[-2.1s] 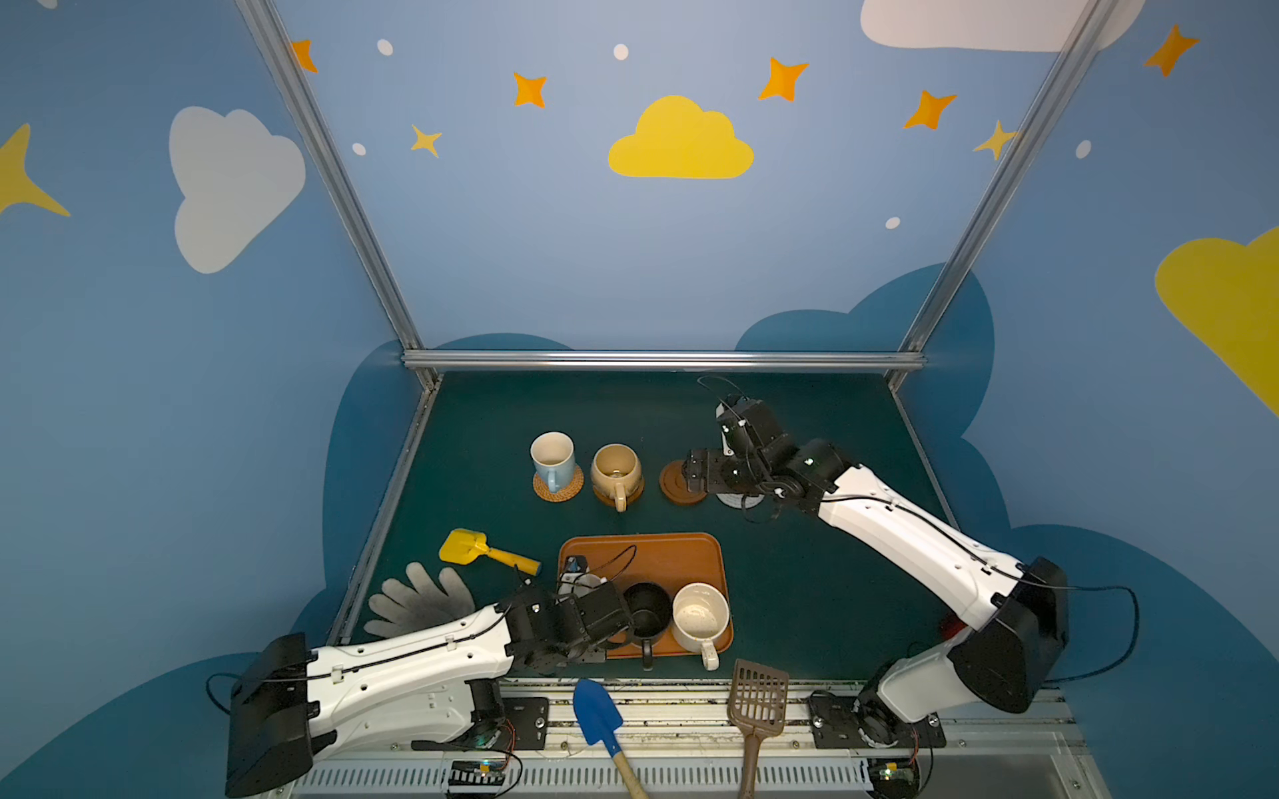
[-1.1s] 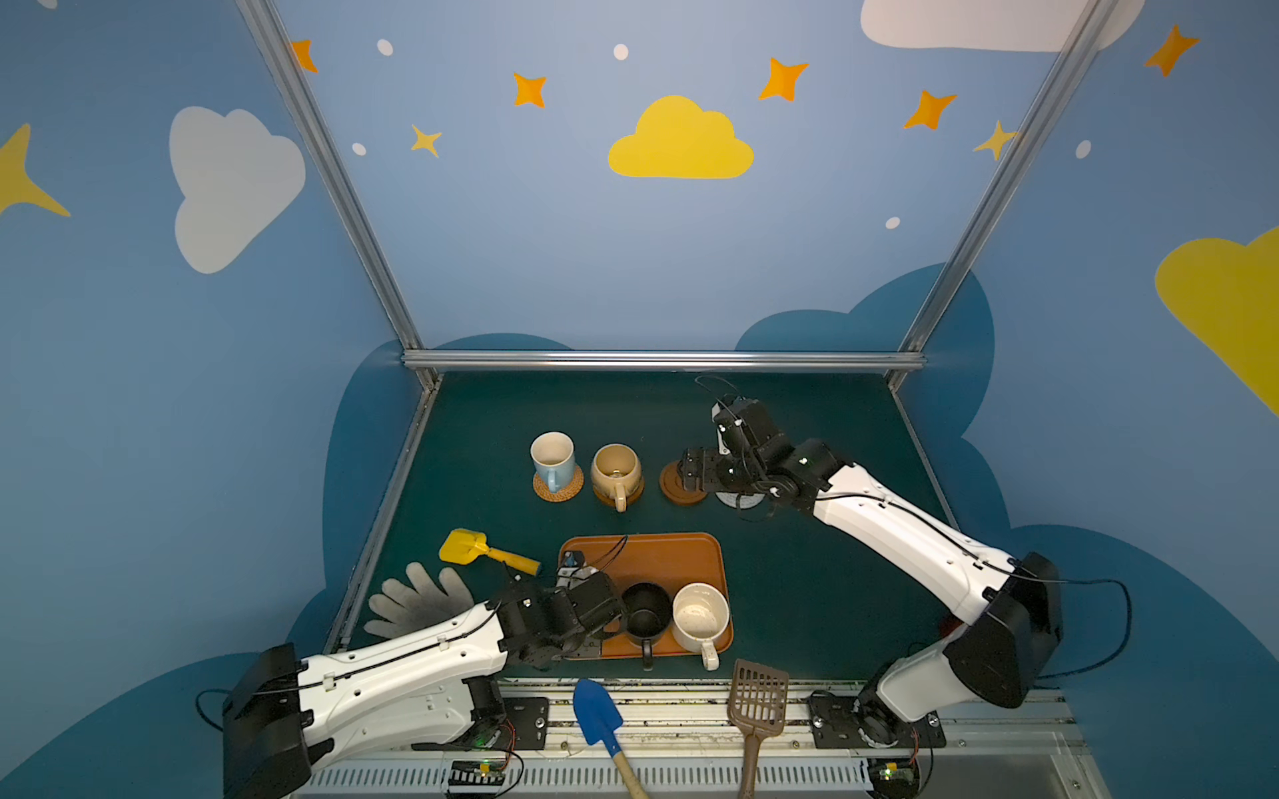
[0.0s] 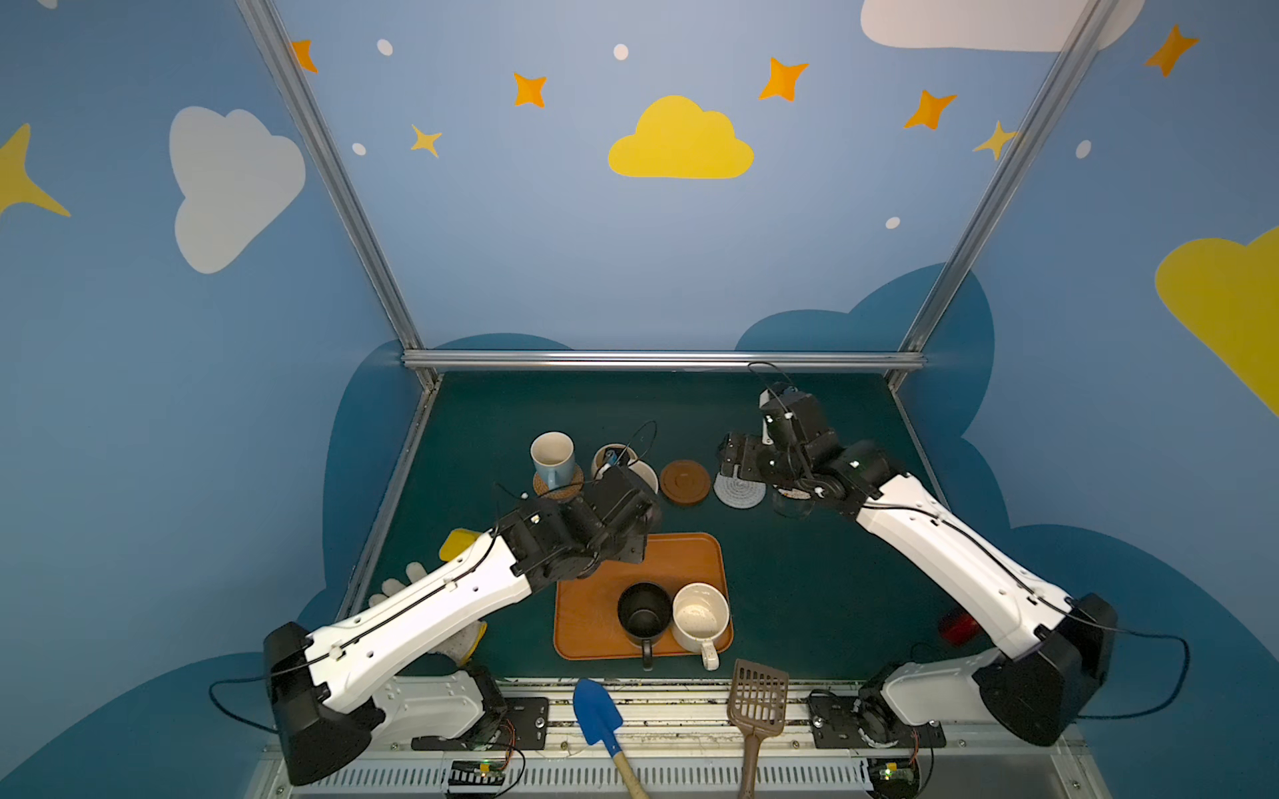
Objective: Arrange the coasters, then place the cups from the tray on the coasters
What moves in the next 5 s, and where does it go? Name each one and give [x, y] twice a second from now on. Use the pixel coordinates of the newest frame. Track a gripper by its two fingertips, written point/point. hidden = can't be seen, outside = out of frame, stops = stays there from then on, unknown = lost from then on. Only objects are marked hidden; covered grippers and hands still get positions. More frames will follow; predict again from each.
lavender mug with cream interior: [636, 491] [687, 463] hidden hidden hidden hidden hidden [687, 469] stops
robot's left gripper: [625, 524]/[632, 524] [672, 483]/[678, 484] [683, 481]/[689, 481] [684, 481]/[690, 481] [681, 482]/[686, 482] [686, 486]/[692, 486] [670, 486]/[707, 487] [656, 455]/[706, 455] [603, 454]/[655, 451] [574, 486]/[626, 483] [561, 482]/[613, 476]
robot's right gripper: [721, 449]/[768, 457] [765, 460]/[811, 473] [773, 476]/[818, 490] [778, 474]/[822, 489] [776, 472]/[820, 487] [778, 471]/[821, 486] [775, 472]/[818, 487] [724, 524]/[762, 523] [658, 619]/[692, 590] [643, 652]/[674, 617] [649, 648]/[676, 621]

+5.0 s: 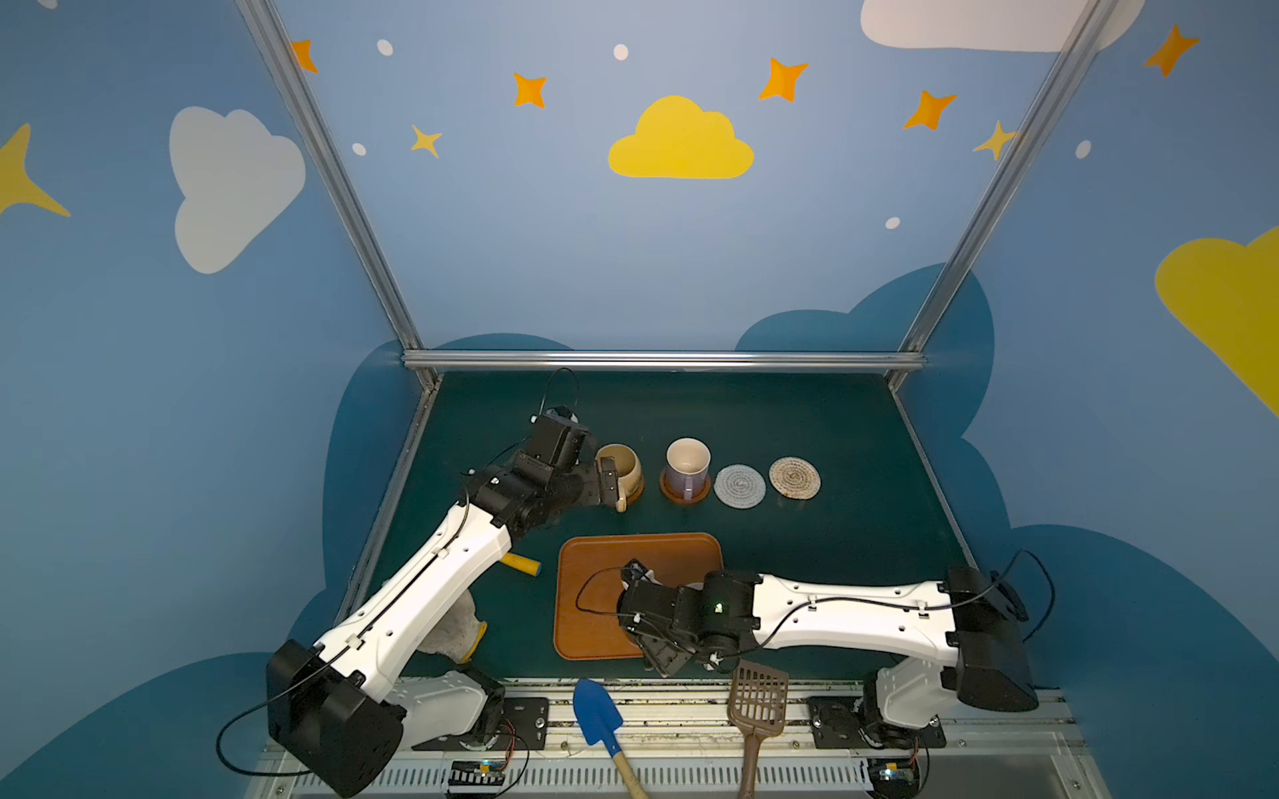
black mug: [643, 617] hidden hidden hidden [627, 599] [624, 591] [631, 567] [670, 522] [747, 468] [758, 462] [748, 465]
robot's left gripper: [561, 482]/[613, 476] [558, 484]/[610, 478] [556, 485]/[607, 478] [554, 485]/[605, 478] [546, 482]/[598, 475] [534, 484]/[586, 477] [532, 484]/[584, 477] [546, 470]/[597, 464] [619, 440]/[666, 443] [655, 453]/[702, 458] [651, 458]/[698, 463]
robot's right gripper: [649, 648]/[676, 621] [649, 642]/[675, 617] [648, 651]/[664, 634] [642, 646]/[656, 633] [642, 638]/[651, 630] [638, 632]/[643, 627] [642, 607]/[648, 603] [680, 557]/[686, 554] [753, 504]/[759, 503] [755, 501]/[761, 501] [743, 495]/[748, 495]

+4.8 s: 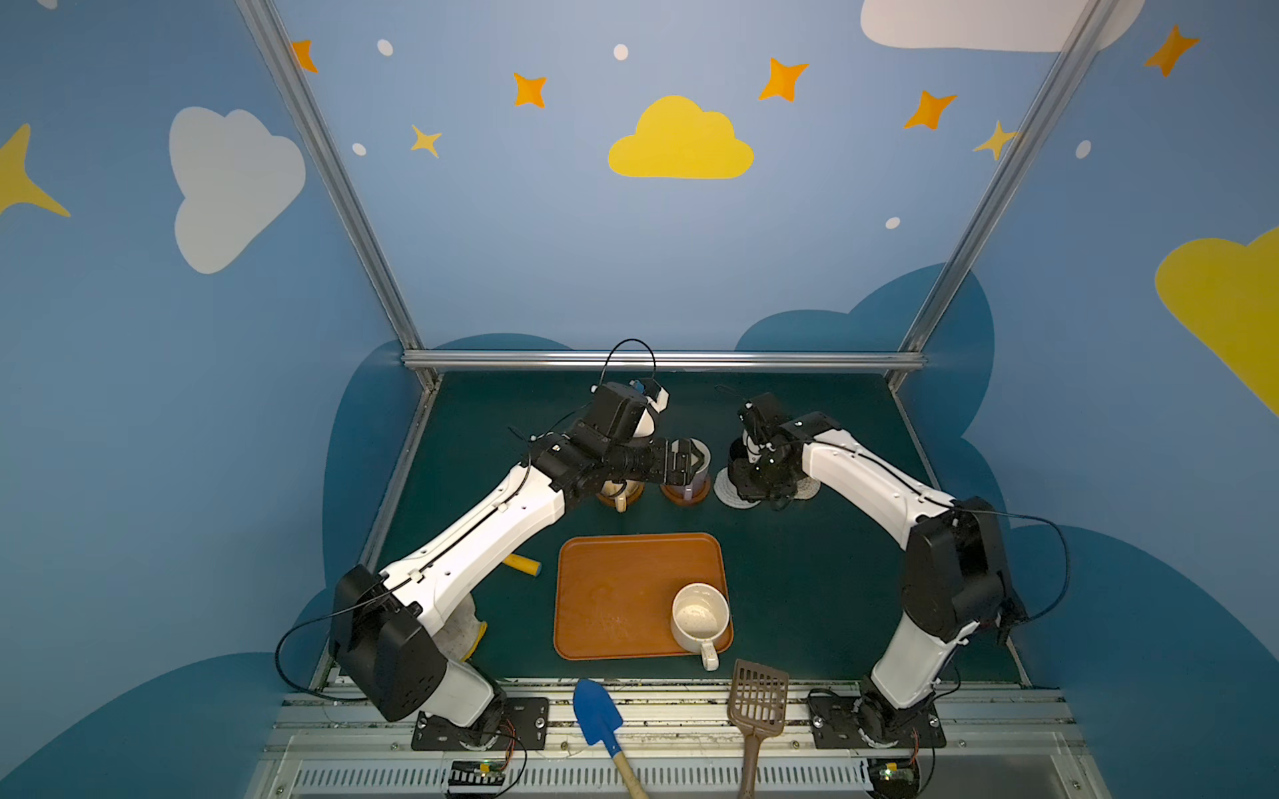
white mug: [699, 621] [699, 621] [699, 621] [699, 621] [699, 621] [699, 621] [697, 616] [695, 610] [692, 604] [695, 593] [747, 549]
robot's left gripper: [653, 454]/[700, 458] [651, 461]/[698, 465] [652, 465]/[699, 468] [646, 459]/[692, 459] [642, 474]/[684, 479] [628, 511]/[669, 517] [626, 508]/[667, 512] [623, 506]/[665, 510] [621, 504]/[663, 507] [619, 502]/[661, 504] [641, 488]/[677, 488]
robot's right gripper: [746, 494]/[752, 494] [743, 493]/[748, 493] [742, 496]/[748, 496] [725, 490]/[766, 492] [738, 501]/[784, 502] [728, 612]/[768, 596] [708, 653]/[741, 629] [711, 649]/[730, 637] [706, 635]/[713, 631] [710, 622]/[717, 617] [759, 580]/[767, 577]

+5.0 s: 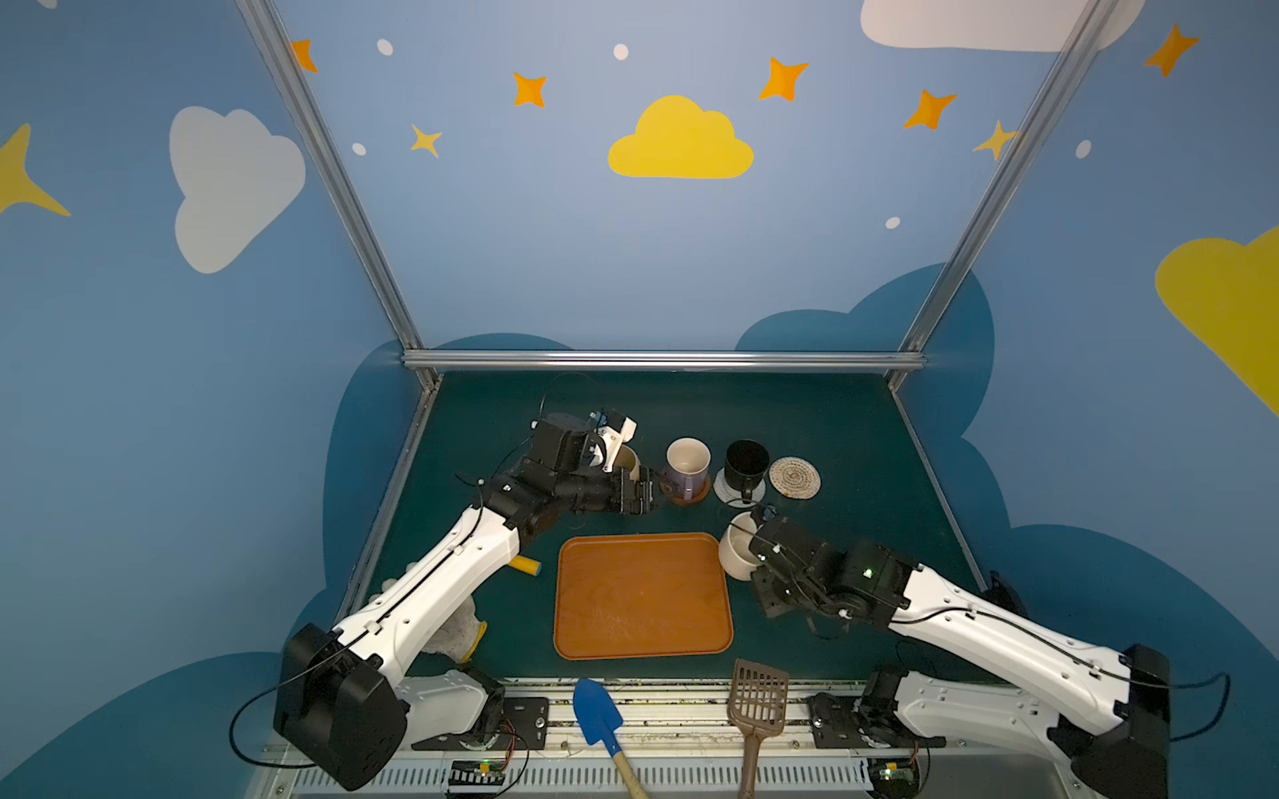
white mug: [747, 549] [795, 525] [809, 494] [812, 462] stops
robot's left gripper: [641, 488]/[677, 488] [674, 468]/[714, 474] [694, 460]/[737, 468] [698, 460]/[741, 471] [702, 465]/[744, 477] [697, 474]/[738, 485] [690, 471]/[731, 481] [688, 472]/[729, 481] [685, 470]/[726, 479] [682, 467]/[723, 474] [585, 432]/[628, 428]
robot's right gripper: [759, 580]/[767, 577] [805, 554]/[813, 553] [828, 511]/[836, 512] [812, 482]/[820, 483] [810, 481]/[817, 480] [807, 480]/[814, 480] [804, 486]/[811, 486] [803, 487]/[810, 487] [802, 485]/[809, 485] [793, 480]/[822, 481] [813, 437]/[854, 441]

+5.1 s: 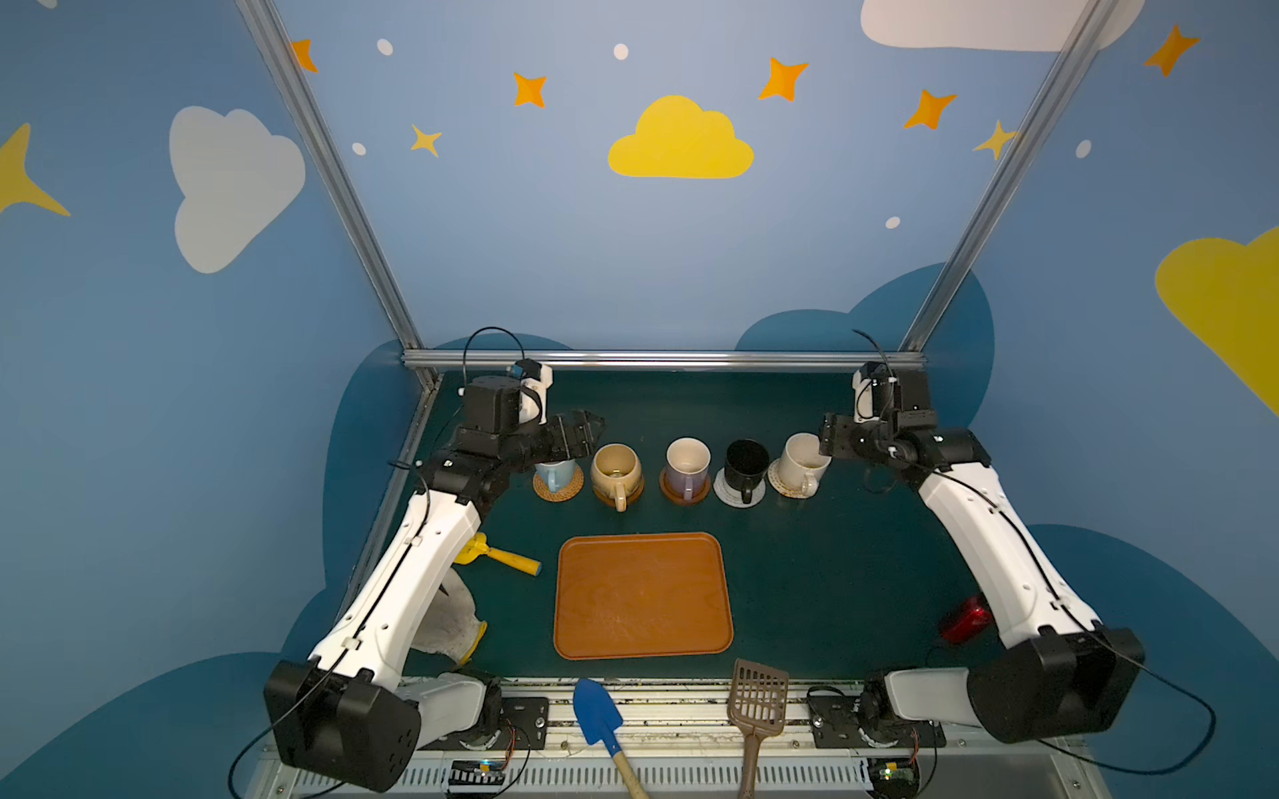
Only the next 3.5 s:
robot's left gripper: [558, 430]/[603, 424] [473, 469]/[527, 465] [482, 489]/[534, 492] [497, 498]/[545, 503] [504, 493]/[550, 499] [505, 490]/[550, 496] [504, 479]/[550, 485] [501, 481]/[547, 484]
robot's right gripper: [823, 431]/[865, 435] [871, 449]/[923, 467] [850, 481]/[898, 492] [833, 497]/[879, 504] [824, 496]/[870, 499] [814, 487]/[858, 489] stops

